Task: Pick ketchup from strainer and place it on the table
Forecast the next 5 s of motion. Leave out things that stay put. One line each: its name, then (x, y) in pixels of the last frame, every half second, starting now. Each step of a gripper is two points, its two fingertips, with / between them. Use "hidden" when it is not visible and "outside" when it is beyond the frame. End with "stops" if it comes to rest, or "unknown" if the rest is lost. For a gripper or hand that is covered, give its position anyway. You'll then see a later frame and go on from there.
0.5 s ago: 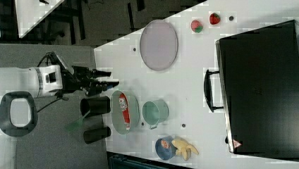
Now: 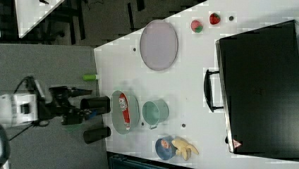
red ketchup bottle: (124, 110) (124, 110) (124, 110) (124, 110) (124, 110) (124, 110) (124, 110) (124, 111) (109, 111) (91, 109) (124, 95)
black robot gripper: (92, 91)/(96, 113) (92, 100)/(97, 114) (91, 109)/(97, 116) (91, 118)/(97, 117) (102, 115)/(107, 113) (114, 111)/(118, 110) (124, 107)/(128, 106) (124, 108)/(127, 107) (109, 108)/(112, 106) (92, 107)/(94, 105) (125, 94)/(129, 92)

